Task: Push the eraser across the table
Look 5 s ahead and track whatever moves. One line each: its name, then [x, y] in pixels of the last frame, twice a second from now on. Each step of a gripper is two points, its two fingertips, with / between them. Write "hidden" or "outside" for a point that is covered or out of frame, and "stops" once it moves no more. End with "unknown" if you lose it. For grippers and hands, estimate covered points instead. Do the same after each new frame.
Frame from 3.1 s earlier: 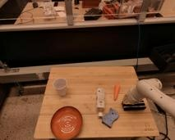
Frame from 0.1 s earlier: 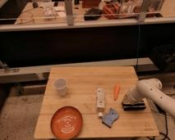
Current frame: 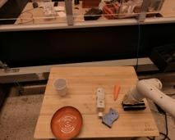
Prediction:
black eraser with white stripes: [134, 106] [134, 106] [134, 107] [135, 109] [135, 111] stops
robot's right gripper: [124, 104]/[124, 102] [125, 106]/[123, 99] [127, 111]/[122, 95] [128, 112]/[123, 94] [128, 112]/[123, 94] [131, 112]/[127, 93] [137, 109]/[135, 96] [145, 105]/[145, 102] [145, 110]/[144, 109] [145, 114]/[145, 113] [144, 116]/[144, 115]

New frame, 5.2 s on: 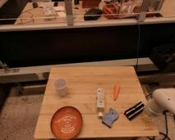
black eraser with white stripes: [135, 111] [134, 111] [131, 109] [128, 107] [125, 105] [121, 105] [117, 104] [113, 104] [112, 104] stops
blue sponge: [110, 118] [110, 118] [110, 118] [110, 118] [110, 118] [108, 119] [107, 120] [105, 121] stops
orange toy carrot: [117, 92] [117, 92] [117, 92] [117, 92] [117, 92] [116, 92] [114, 90] [113, 89] stops
robot's right gripper: [143, 118]/[143, 117] [141, 119]/[141, 117] [138, 116]/[138, 115] [135, 111]/[135, 110] [131, 110]/[131, 109] [127, 108]/[127, 107] [122, 107]/[122, 106] [118, 106]/[118, 105] [117, 106]/[116, 105] stops

